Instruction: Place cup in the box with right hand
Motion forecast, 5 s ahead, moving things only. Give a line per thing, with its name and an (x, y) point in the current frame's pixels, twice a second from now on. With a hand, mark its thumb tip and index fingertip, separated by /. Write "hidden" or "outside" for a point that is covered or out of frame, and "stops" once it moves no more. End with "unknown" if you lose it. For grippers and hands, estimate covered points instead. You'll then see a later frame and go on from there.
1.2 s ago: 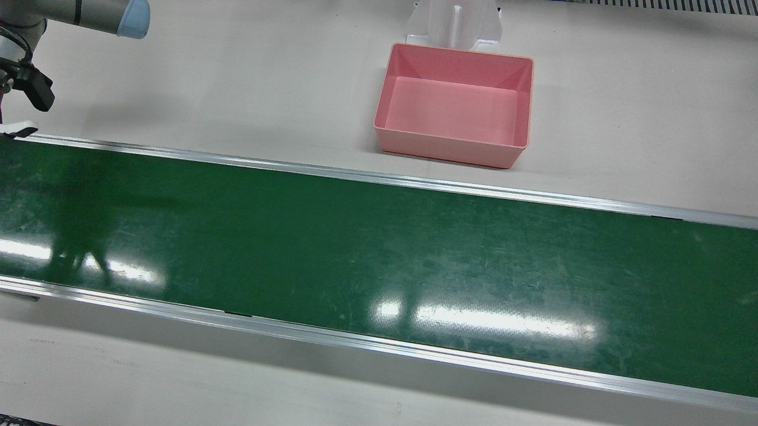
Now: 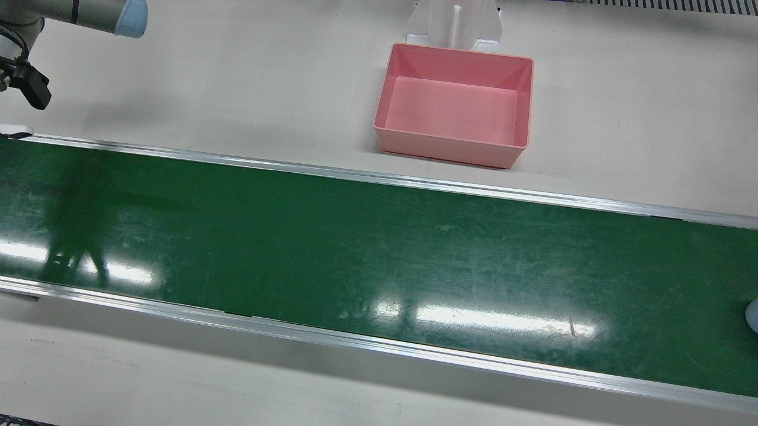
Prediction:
light blue plastic cup: (757, 308) (693, 295) (628, 283) (544, 270) (462, 258) (380, 247) (299, 236) (224, 226) (155, 217) (93, 209) (52, 201)
white five-fingered robot hand: (32, 133)/(0, 206) (28, 134)/(0, 207) (25, 135)/(0, 208) (24, 159)/(0, 221) (27, 167)/(0, 228) (33, 159)/(0, 231) (38, 151)/(0, 233) (52, 151)/(9, 238) (74, 159)/(26, 245) (88, 168)/(40, 246) (82, 181)/(44, 230)

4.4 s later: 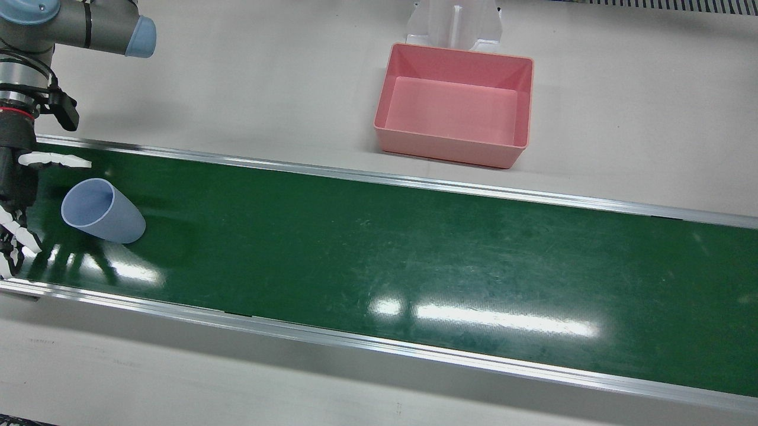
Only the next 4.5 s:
light blue plastic cup: (103, 211) (62, 203) (73, 168) (137, 105) (226, 87) (325, 83) (423, 79) (416, 84) (409, 90) (405, 92)
white five-fingered robot hand: (90, 164)/(39, 250) (84, 178)/(43, 234) (114, 152)/(86, 195) (180, 87)/(169, 134) (263, 56)/(268, 88) (352, 35)/(373, 47) (441, 14)/(478, 6) (295, 74)/(326, 81) (150, 133)/(173, 155) (77, 163)/(97, 193)

